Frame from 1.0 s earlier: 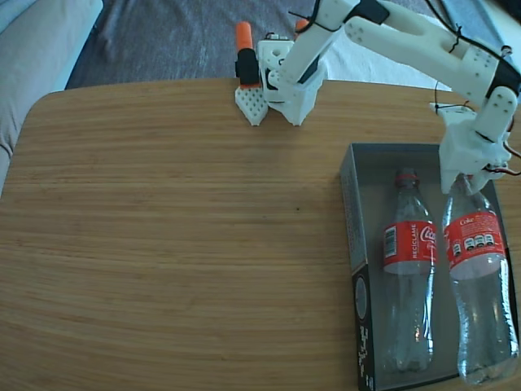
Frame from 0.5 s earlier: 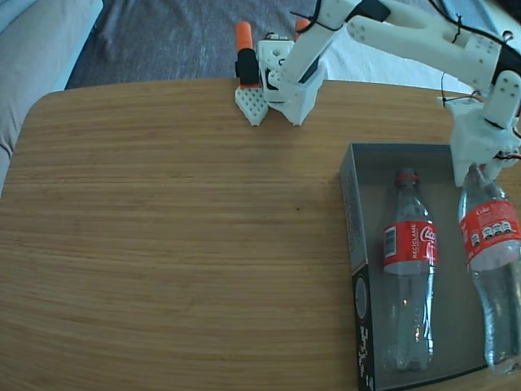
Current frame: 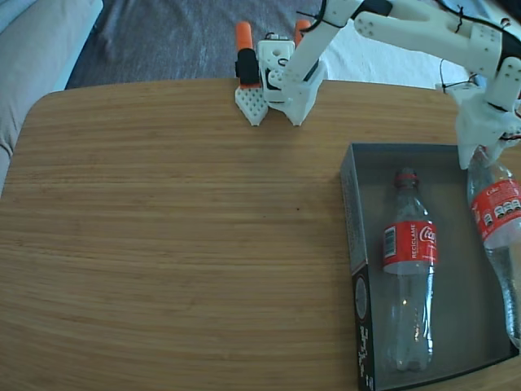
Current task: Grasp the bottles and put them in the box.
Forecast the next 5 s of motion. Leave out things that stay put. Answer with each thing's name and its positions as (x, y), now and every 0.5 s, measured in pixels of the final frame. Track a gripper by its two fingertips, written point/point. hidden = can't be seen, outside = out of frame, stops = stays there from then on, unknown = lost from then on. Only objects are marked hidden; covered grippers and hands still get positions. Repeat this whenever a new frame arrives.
clear plastic bottle with red label: (506, 244) (492, 248) (476, 258) (458, 267) stops
gripper: (468, 166)/(483, 164) (457, 168)/(471, 166) (456, 172)/(477, 171) (451, 185)/(479, 186) (412, 239)/(449, 254) (299, 273)/(342, 325) (201, 256)/(211, 329) (211, 254)/(179, 319) (274, 216)/(269, 276) (286, 184)/(289, 235) (285, 178)/(286, 192)

